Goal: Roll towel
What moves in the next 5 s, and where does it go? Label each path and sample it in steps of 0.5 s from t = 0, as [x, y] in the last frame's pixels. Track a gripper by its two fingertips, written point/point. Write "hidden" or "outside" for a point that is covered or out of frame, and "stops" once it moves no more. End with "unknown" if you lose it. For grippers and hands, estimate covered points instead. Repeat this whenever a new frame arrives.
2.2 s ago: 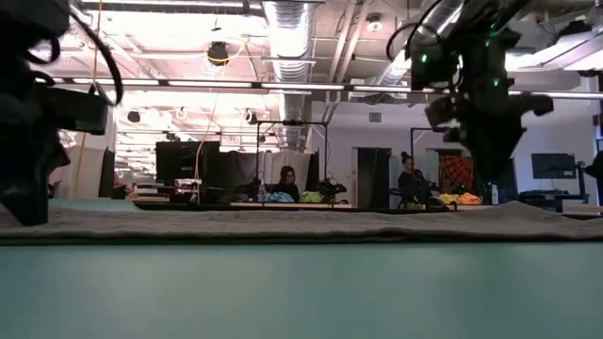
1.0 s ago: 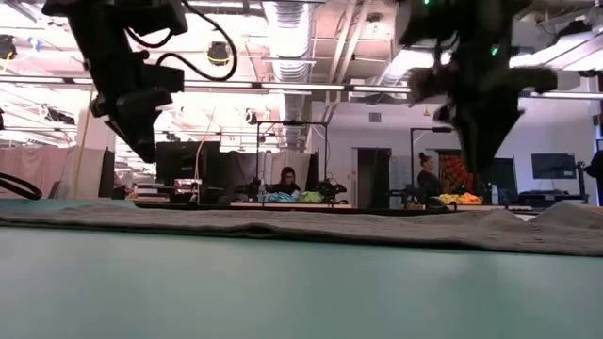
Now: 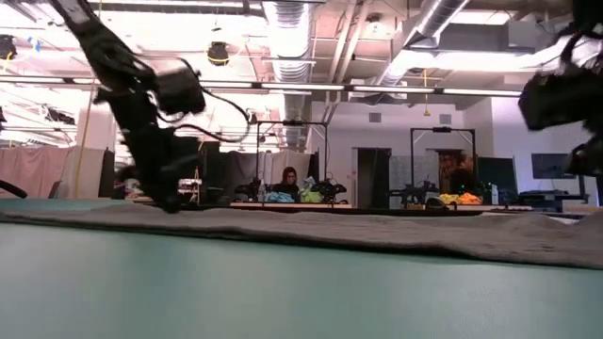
gray towel: [344, 233] [363, 234] [367, 236] [372, 239] [377, 241] [340, 246] [303, 252] [278, 256] [301, 256] [255, 252] [148, 241]
robot's left gripper: [170, 219]/[170, 219] [228, 166]/[228, 166] [180, 201]/[180, 201] [183, 210]/[183, 210] [213, 179]/[213, 179] [200, 223]/[200, 223] [178, 214]/[178, 214] [198, 149]/[198, 149] [215, 186]/[215, 186] [180, 250]/[180, 250] [112, 198]/[112, 198]
robot's right gripper: outside [553, 175]/[537, 177] [549, 234]/[535, 230] [585, 234]/[569, 238] [541, 106]/[514, 119] [497, 226]/[476, 223] [406, 188]/[384, 189] [413, 43]/[390, 54] [365, 58]/[356, 66] [356, 95]/[348, 105] [461, 6]/[431, 29]

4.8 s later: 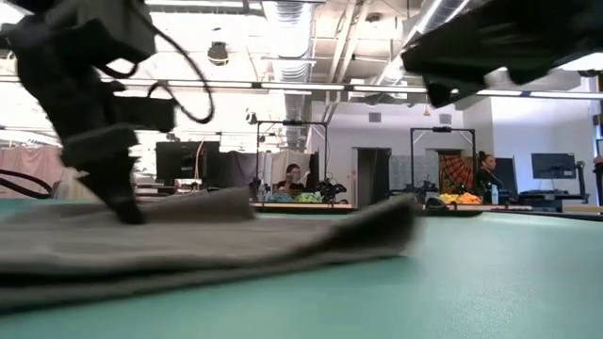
gray towel: [165, 247] [122, 234] [122, 234] [122, 234] [111, 253] [108, 257] [108, 257] [108, 257] [108, 239] [110, 218] [114, 228]
robot's left gripper: [120, 227]/[120, 227] [164, 150]/[164, 150] [162, 174]/[161, 173] [90, 237]/[64, 228] outside [52, 97]/[52, 97] [2, 65]/outside outside outside outside outside
robot's right gripper: [413, 51]/[394, 66] outside/[497, 0] [567, 60]/[511, 67] [357, 106]/[344, 101] [237, 165]/[232, 156] [264, 177]/[251, 169] [301, 163]/[243, 125] [297, 246]/[216, 168] [210, 282]/[172, 230] [217, 203]/[215, 203] [228, 218]/[226, 218]

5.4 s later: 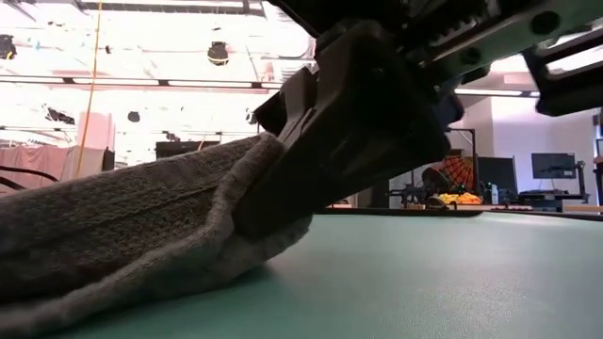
gray towel: [118, 235] [119, 235] [120, 235] [132, 245] [152, 258] [152, 195] [151, 205] [151, 225] [146, 235] [149, 237] [153, 245]
robot's left gripper: outside outside outside outside outside outside outside outside outside outside [22, 177]/[22, 177]
robot's right gripper: [235, 218]/[233, 218] [238, 218]/[235, 218] [238, 217]/[235, 217] [259, 232]/[257, 233] [296, 262]/[294, 265] [285, 164]/[282, 173] [270, 218]/[270, 225] [283, 263]/[285, 267] [279, 272]/[282, 275] [293, 289]/[296, 292] [297, 294]/[300, 297]

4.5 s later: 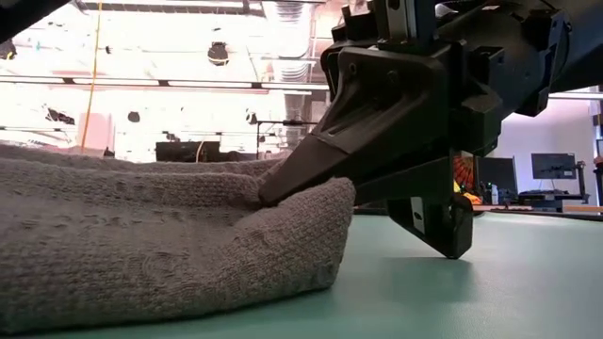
gray towel: [149, 237] [153, 245] [155, 256] [155, 259] [155, 259] [170, 263] [162, 259] [156, 259] [151, 259] [149, 253] [148, 247]
robot's left gripper: outside [22, 177]/[22, 177] [15, 258]/[15, 258] outside outside [19, 318]/[19, 318] [83, 144]/[57, 134] outside outside outside outside
robot's right gripper: [293, 289]/[296, 292] [297, 294]/[300, 297] [286, 280]/[298, 296] [348, 197]/[349, 221] [457, 134]/[350, 120] [379, 270]/[302, 221] [357, 315]/[310, 277] [336, 301]/[316, 284] [329, 297]/[311, 281] [350, 296]/[346, 295] [364, 124]/[360, 132]

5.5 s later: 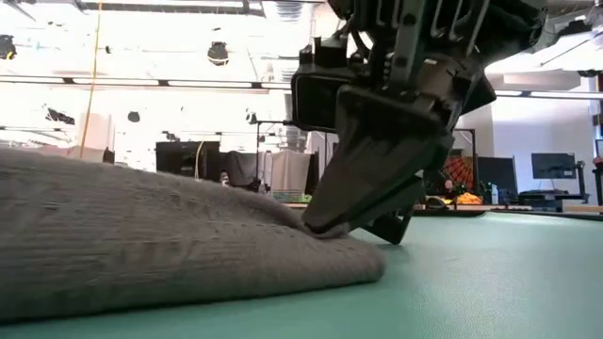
gray towel: [146, 241] [137, 235] [139, 240] [152, 243] [174, 239] [179, 238] [162, 250] [167, 248] [193, 240] [188, 226] [174, 221]
robot's left gripper: outside outside outside outside outside outside outside outside [51, 184]/[51, 184] [210, 85]/[210, 85] [296, 134]/[296, 134]
robot's right gripper: [299, 234]/[299, 237] [302, 257]/[303, 259] [301, 259]/[302, 261] [309, 231]/[311, 252] [330, 115]/[310, 157] [354, 163]/[300, 152] [335, 290]/[295, 254] [329, 291]/[326, 290] [394, 223]/[391, 231] [364, 246]/[365, 252] [354, 263]/[355, 268]

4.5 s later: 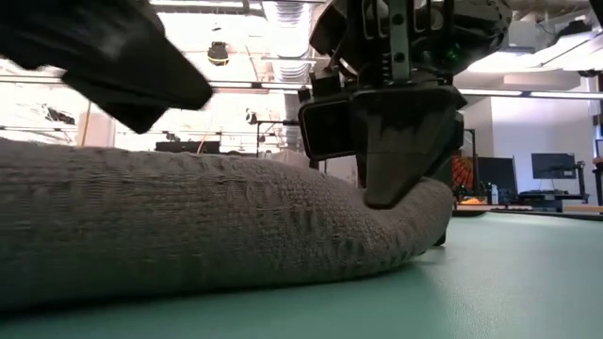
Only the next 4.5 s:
gray towel: [188, 226] [174, 221] [170, 231] [168, 230] [168, 230] [165, 232] [185, 231] [205, 231] [230, 239] [262, 260]
robot's left gripper: [210, 85]/[210, 85] [296, 134]/[296, 134] [261, 227]/[261, 227] [256, 234]/[256, 234] [246, 253]/[246, 253] [249, 252]/[249, 252] [256, 233]/[256, 233] [274, 178]/[274, 178] [219, 137]/[219, 137] [191, 298]/[191, 298]
robot's right gripper: [364, 246]/[365, 252] [354, 263]/[355, 268] [346, 248]/[352, 266] [361, 179]/[365, 211] [400, 133]/[358, 133] [370, 247]/[338, 223] [397, 292]/[388, 288] [531, 278]/[525, 283] [458, 230]/[456, 237] [493, 207]/[484, 230]

